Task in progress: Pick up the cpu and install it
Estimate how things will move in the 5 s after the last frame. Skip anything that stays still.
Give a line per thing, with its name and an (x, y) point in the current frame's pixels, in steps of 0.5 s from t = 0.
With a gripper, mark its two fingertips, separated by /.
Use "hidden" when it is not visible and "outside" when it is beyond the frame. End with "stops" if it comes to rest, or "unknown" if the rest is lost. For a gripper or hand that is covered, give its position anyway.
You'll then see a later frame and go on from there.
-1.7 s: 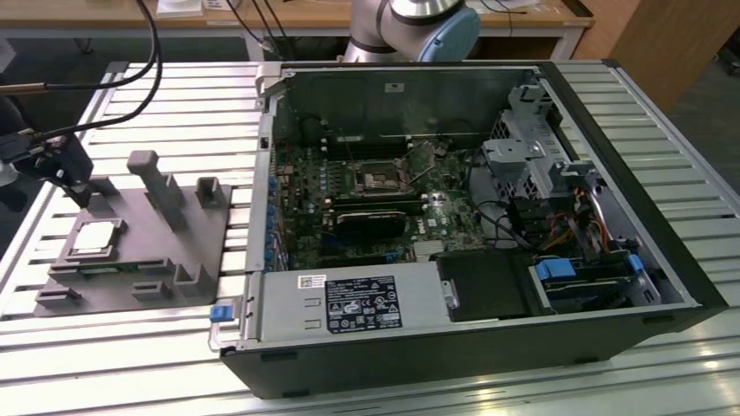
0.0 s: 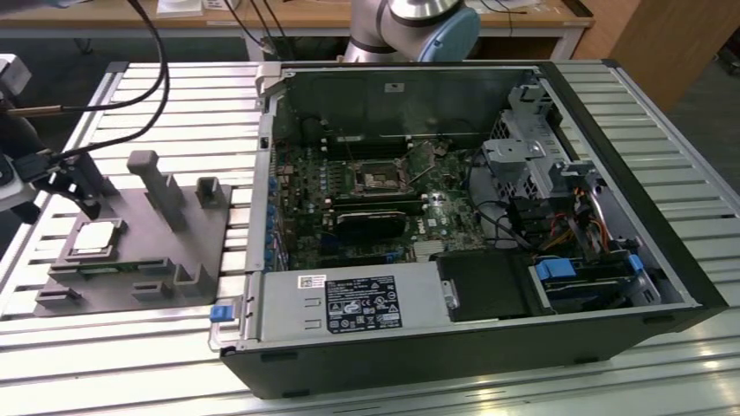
gripper: (100, 225)/(45, 229) (103, 228)/(49, 233) (108, 231)/(54, 235) (111, 234)/(59, 239) (114, 237)/(62, 242) (118, 240)/(66, 245) (120, 242)/(69, 247) (122, 243)/(71, 249) stops

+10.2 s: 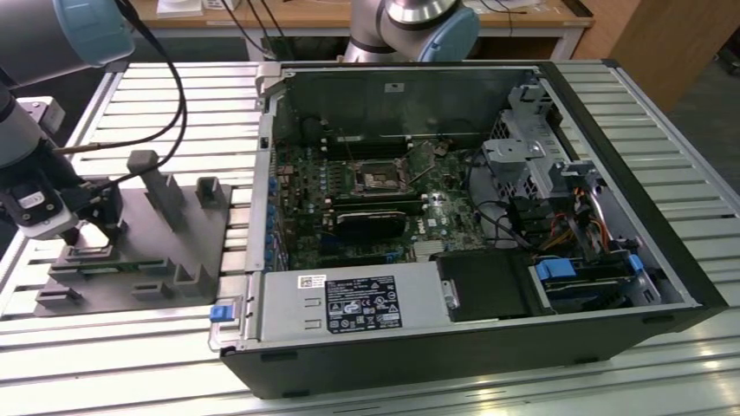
square silver CPU: (94, 236) (89, 232) (85, 228) (81, 224) (78, 221) (76, 220) (73, 216) (69, 212) (65, 207) (61, 203) (57, 199)
gripper: (118, 245)/(85, 249) (115, 242)/(81, 246) (112, 238)/(77, 242) (109, 234)/(73, 238) (105, 231)/(69, 235) (105, 230)/(69, 234) (102, 229)/(65, 233) (99, 225)/(62, 229) (93, 217)/(55, 221) (90, 213)/(52, 217) (87, 210)/(49, 214)

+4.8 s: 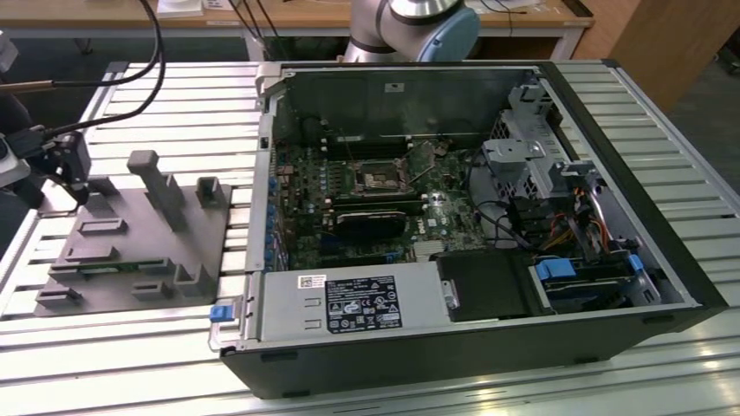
square silver CPU: (59, 201) (55, 196) (51, 192) (47, 187) (43, 183) (38, 179) (34, 174) (27, 169) (20, 163) (14, 156) (9, 148)
gripper: (88, 211)/(50, 215) (85, 207)/(46, 211) (82, 203)/(42, 207) (78, 200)/(38, 204) (75, 196)/(34, 200) (71, 192)/(30, 196) (67, 187)/(25, 191) (62, 182)/(20, 186) (58, 177)/(14, 181) (52, 170)/(7, 174) (45, 163)/outside

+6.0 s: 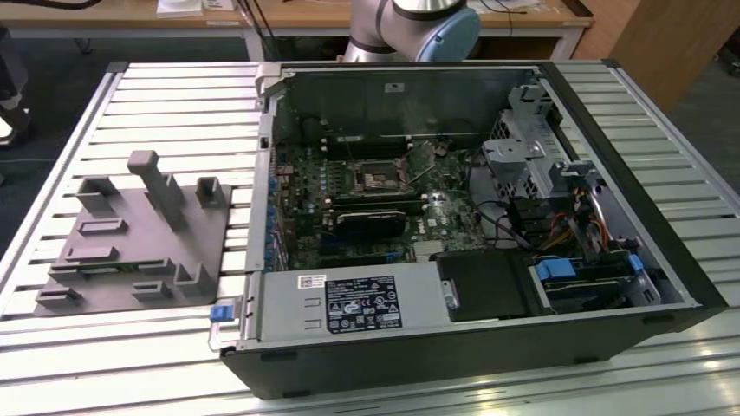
square silver CPU: (0, 131) (0, 122) (0, 119) (3, 117) (9, 117) (19, 116) (29, 116) (39, 116) (45, 115) (53, 114) (62, 114)
gripper: (29, 144)/outside (21, 135)/outside (27, 134)/outside (36, 134)/outside (46, 133)/outside (58, 132)/(10, 136) (70, 132)/(22, 136) (76, 132)/(28, 135) (82, 131)/(35, 135) (89, 131)/(42, 135) (99, 131)/(51, 134)

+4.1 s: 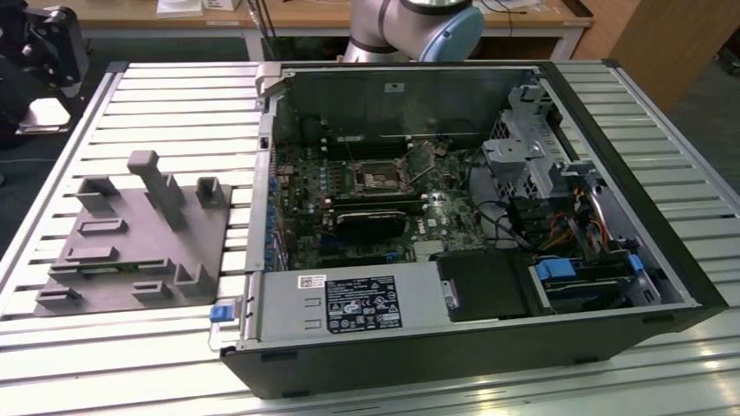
square silver CPU: (46, 114) (55, 114) (64, 114) (74, 113) (86, 113) (96, 113) (106, 112) (114, 112) (123, 111) (133, 110) (141, 110)
gripper: (84, 131)/(36, 135) (90, 131)/(43, 135) (101, 131)/(54, 134) (111, 130)/(64, 134) (120, 130)/(74, 133) (130, 129)/(84, 133) (139, 129)/(93, 132) (147, 129)/(102, 132) (156, 128)/(110, 132) (165, 128)/(120, 131) (174, 127)/(129, 131)

